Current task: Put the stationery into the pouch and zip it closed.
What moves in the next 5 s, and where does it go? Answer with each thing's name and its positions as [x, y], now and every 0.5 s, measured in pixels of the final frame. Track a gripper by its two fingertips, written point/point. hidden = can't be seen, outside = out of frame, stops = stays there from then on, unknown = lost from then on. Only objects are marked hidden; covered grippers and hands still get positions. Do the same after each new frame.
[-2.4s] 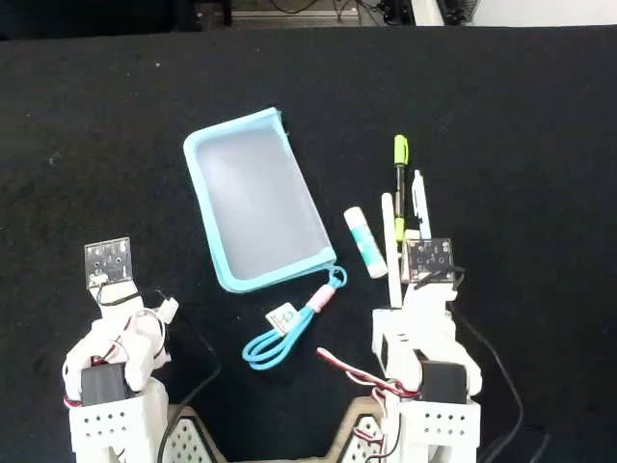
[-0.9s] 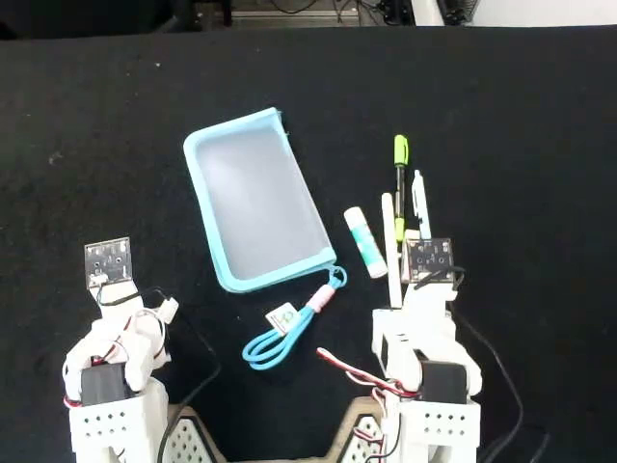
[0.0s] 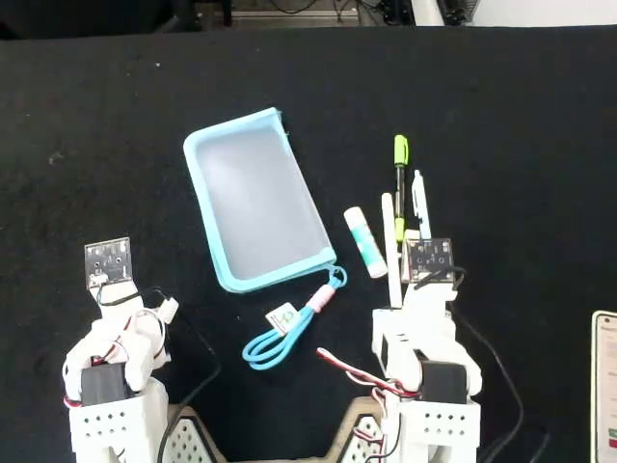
left gripper: [128, 311]/[135, 311] [128, 311]/[135, 311] [121, 279]/[130, 279] [96, 209]/[103, 209] [111, 210]/[118, 210] [118, 217]/[124, 216] stops
right gripper: [409, 311]/[416, 311] [409, 311]/[416, 311] [409, 311]/[416, 311] [401, 259]/[409, 258] [392, 219]/[401, 216] [371, 235]/[383, 231] [341, 273]/[359, 265] [317, 303]/[340, 292] [319, 299]/[345, 291] [333, 297]/[357, 287] [338, 298]/[360, 282]

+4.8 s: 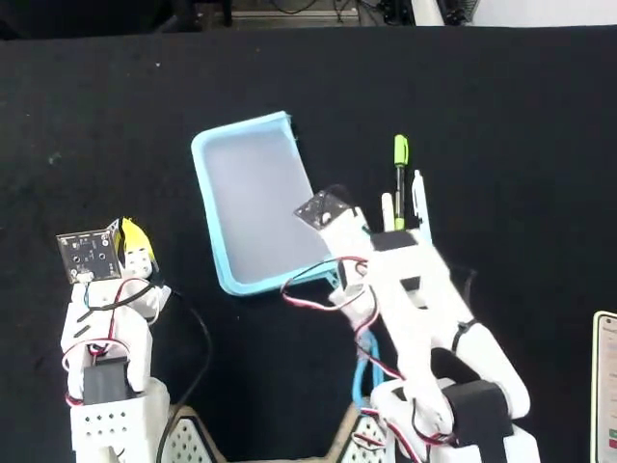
light blue mesh zipper pouch: [262, 204] [263, 205] [263, 205] [265, 205] [266, 206] [258, 203] [245, 196] [231, 183] [225, 177] [239, 192] [257, 210]
left gripper: [119, 219]/[124, 218] [119, 219]/[124, 218] [119, 219]/[124, 218] [119, 219]/[124, 218] [119, 219]/[124, 218] [143, 217]/[159, 216] [164, 217]/[189, 217] [174, 219]/[202, 221] [193, 221]/[222, 224] [196, 223]/[224, 226] [178, 222]/[205, 223]
right gripper: [342, 298]/[364, 284] [331, 298]/[354, 281] [329, 297]/[351, 283] [336, 295]/[352, 285] [343, 294]/[353, 287] [322, 273]/[331, 267] [289, 245]/[297, 237] [248, 218]/[256, 209] [230, 226]/[239, 217] [247, 267]/[255, 259] [257, 290]/[269, 278]

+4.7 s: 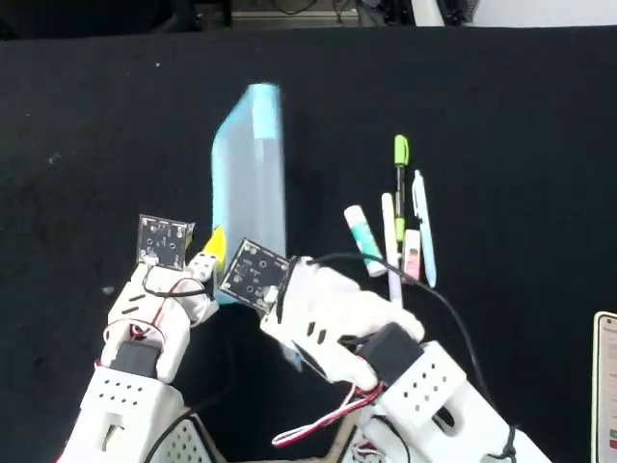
light blue mesh zipper pouch: [249, 199] [262, 217] [267, 225] [267, 225] [265, 216] [263, 210] [263, 210] [269, 203] [260, 193] [255, 187] [255, 160]
left gripper: [194, 223]/[221, 226] [168, 221]/[195, 222] [71, 247]/[89, 232] [14, 264]/[25, 241] [14, 264]/[25, 241] [14, 264]/[25, 241] [14, 264]/[26, 240] [118, 224]/[139, 215] [167, 186]/[193, 186] [186, 180]/[213, 184] [215, 207]/[242, 211]
right gripper: [254, 283]/[262, 274] [259, 294]/[273, 281] [241, 321]/[257, 302] [225, 334]/[239, 316] [265, 322]/[276, 311] [305, 314]/[315, 307] [310, 313]/[319, 305] [326, 282]/[335, 275] [301, 234]/[309, 226] [290, 208]/[298, 200] [253, 179]/[262, 169]

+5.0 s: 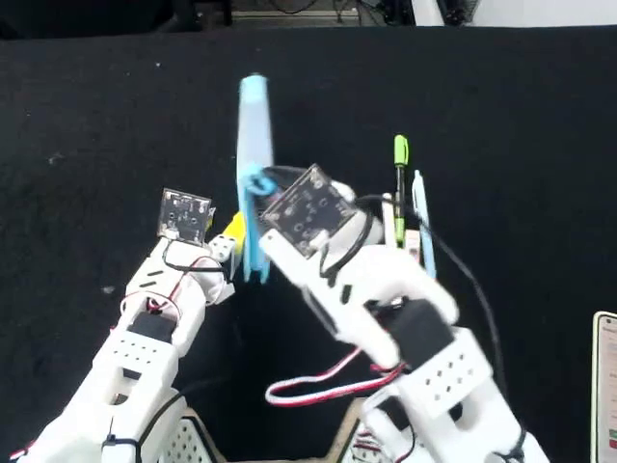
light blue mesh zipper pouch: [255, 160] [238, 162] [237, 169] [247, 174] [246, 175] [266, 168] [267, 164] [234, 184] [206, 204] [195, 194] [198, 186]
left gripper: [215, 207]/[242, 211] [202, 211]/[226, 225] [169, 219]/[196, 225] [168, 230]/[195, 235] [204, 226]/[229, 242] [228, 229]/[250, 248] [201, 237]/[227, 244] [177, 240]/[205, 243] [173, 240]/[202, 243] [169, 232]/[198, 237] [198, 237]/[231, 269]
right gripper: [253, 179]/[262, 169] [229, 218]/[239, 207] [215, 247]/[223, 237] [203, 255]/[211, 245] [206, 230]/[214, 219] [237, 231]/[245, 221] [237, 248]/[246, 238] [238, 275]/[246, 265] [247, 274]/[255, 264] [244, 264]/[251, 255] [241, 260]/[249, 251]

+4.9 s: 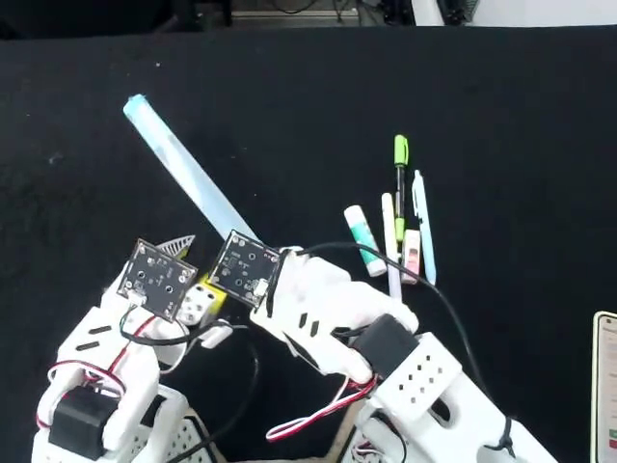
light blue mesh zipper pouch: [198, 186] [198, 186] [192, 180] [189, 181] [189, 181] [188, 181] [188, 181] [188, 182] [188, 183] [190, 198] [188, 196]
left gripper: [195, 235]/[228, 265] [212, 241]/[245, 282] [204, 231]/[240, 268] [205, 232]/[244, 264] [219, 234]/[250, 265] [232, 236]/[257, 265] [229, 227]/[247, 251] [200, 200]/[214, 214] [171, 174]/[181, 177] [173, 205]/[182, 209] [150, 204]/[159, 207]
right gripper: [241, 260]/[249, 251] [242, 260]/[250, 251] [243, 259]/[251, 250] [263, 255]/[271, 245] [264, 255]/[271, 246] [264, 256]/[272, 246] [272, 252]/[280, 242] [291, 241]/[300, 230] [309, 230]/[320, 218] [302, 244]/[312, 233] [331, 239]/[343, 231]

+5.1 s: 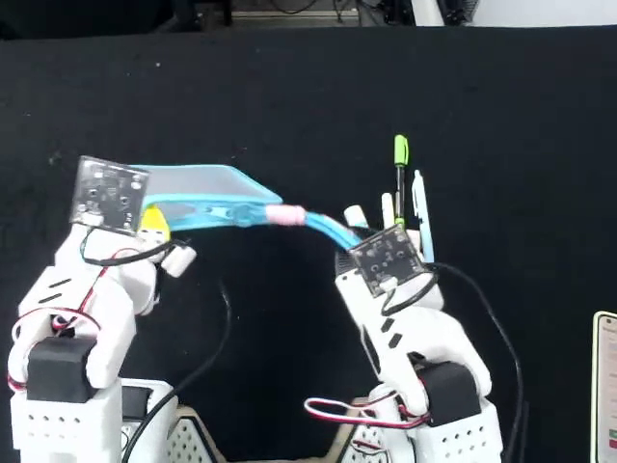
light blue mesh zipper pouch: [187, 195] [185, 195] [185, 195] [189, 197] [187, 197] [185, 197] [185, 197] [185, 196] [184, 196] [193, 198] [204, 201]
left gripper: [144, 202]/[152, 205] [138, 202]/[147, 204] [137, 202]/[146, 205] [139, 212]/[148, 214] [135, 215]/[143, 217] [132, 216]/[140, 218] [130, 217]/[139, 219] [130, 218]/[139, 220] [130, 220]/[139, 222] [132, 217]/[140, 219] [133, 214]/[142, 216]
right gripper: [339, 237]/[351, 230] [336, 252]/[356, 239] [262, 280]/[281, 258] [230, 303]/[257, 267] [275, 297]/[301, 265] [280, 287]/[307, 258] [227, 268]/[254, 243] [209, 260]/[235, 238] [201, 254]/[225, 235] [238, 235]/[257, 219] [286, 213]/[300, 200]

